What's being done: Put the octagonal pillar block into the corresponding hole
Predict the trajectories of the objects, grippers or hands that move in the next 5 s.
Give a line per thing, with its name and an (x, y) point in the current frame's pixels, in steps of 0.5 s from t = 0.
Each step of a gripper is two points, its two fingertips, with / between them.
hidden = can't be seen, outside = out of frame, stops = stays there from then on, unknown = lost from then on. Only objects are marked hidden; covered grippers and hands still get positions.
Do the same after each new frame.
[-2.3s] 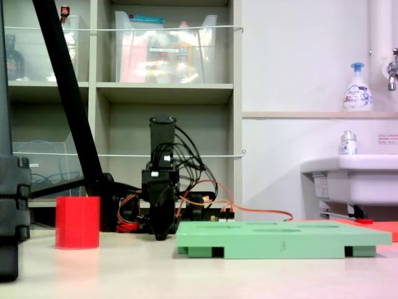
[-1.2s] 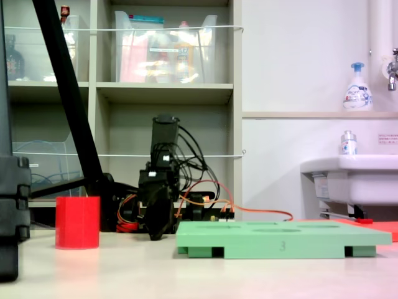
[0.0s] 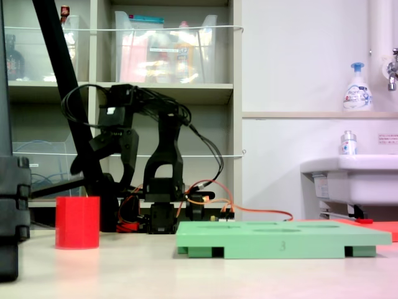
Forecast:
red octagonal pillar block: (78, 222) (78, 222) (78, 222) (78, 222) (80, 222) (81, 221) (85, 213) (91, 199) (126, 192) (180, 188) (234, 184)
black robot gripper: (73, 174)/(123, 190) (51, 177)/(119, 203) (38, 198)/(113, 224) (46, 203)/(110, 229) (49, 206)/(109, 226) (51, 208)/(107, 223) (59, 201)/(111, 212) (69, 186)/(118, 196) (105, 178)/(153, 185) (158, 176)/(207, 178) (210, 173)/(261, 170)

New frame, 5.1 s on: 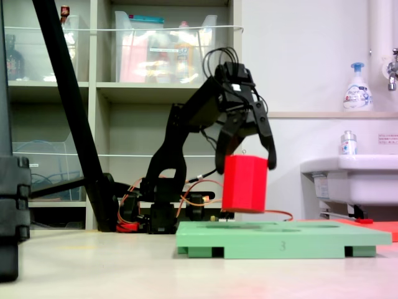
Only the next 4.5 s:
red octagonal pillar block: (244, 184) (260, 190) (275, 197) (275, 202) (277, 211) (277, 219) (277, 226) stops
black robot gripper: (221, 173)/(272, 169) (234, 180)/(286, 174) (247, 188)/(300, 179) (248, 192)/(300, 184) (249, 201)/(302, 194) (235, 174)/(297, 170) (222, 147)/(293, 147) (168, 49)/(208, 58) (129, 154)/(160, 169) (140, 221)/(153, 227)

